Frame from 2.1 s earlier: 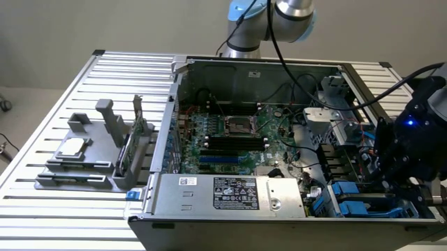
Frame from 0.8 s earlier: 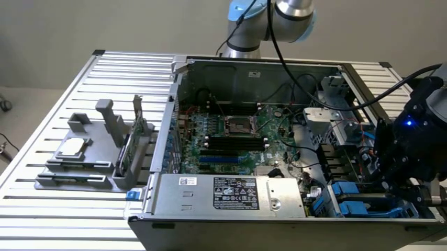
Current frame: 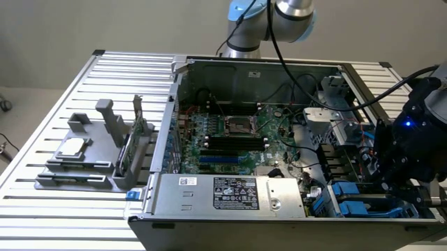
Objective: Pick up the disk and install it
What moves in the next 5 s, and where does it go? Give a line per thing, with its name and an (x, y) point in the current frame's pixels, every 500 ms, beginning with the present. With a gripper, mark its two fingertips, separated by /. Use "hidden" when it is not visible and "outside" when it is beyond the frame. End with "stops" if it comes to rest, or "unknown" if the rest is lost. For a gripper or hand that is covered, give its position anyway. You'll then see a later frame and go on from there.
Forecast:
gripper: (376, 190)/(374, 186) (376, 190)/(374, 186) (376, 190)/(374, 186) (376, 190)/(374, 186) (376, 190)/(374, 186) (376, 190)/(375, 186) (378, 192)/(374, 183) (380, 190)/(376, 181) (377, 189)/(373, 180) (367, 188)/(364, 179) (358, 188)/(355, 178)

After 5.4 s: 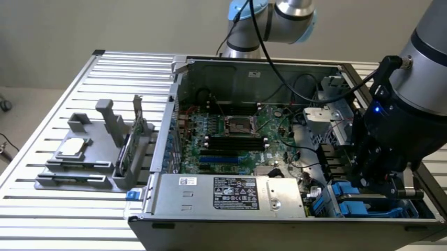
gripper: (357, 187)/(354, 178) (357, 187)/(354, 178) (357, 187)/(354, 178) (357, 186)/(353, 177) (358, 179)/(355, 170) (363, 173)/(359, 164) (371, 170)/(367, 161) (376, 166)/(372, 157) (381, 165)/(377, 156) (387, 164)/(382, 155) (390, 164)/(385, 155)

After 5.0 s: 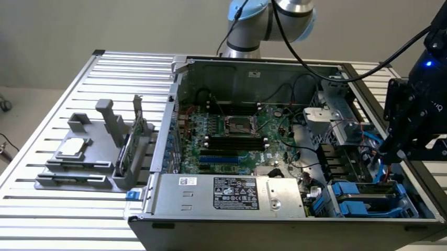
gripper: (390, 164)/(385, 155) (390, 164)/(386, 156) (390, 165)/(385, 157) (389, 166)/(384, 157) (388, 165)/(385, 159) (387, 164)/(385, 160) (384, 164)/(382, 160) (378, 164)/(376, 160) (375, 165)/(373, 162) (377, 167)/(375, 163) (378, 171)/(376, 167)

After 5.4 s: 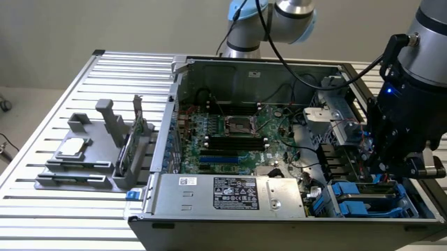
gripper: (375, 174)/(373, 170) (373, 177)/(372, 173) (372, 180)/(371, 176) (372, 182)/(370, 178) (373, 184)/(371, 180) stops

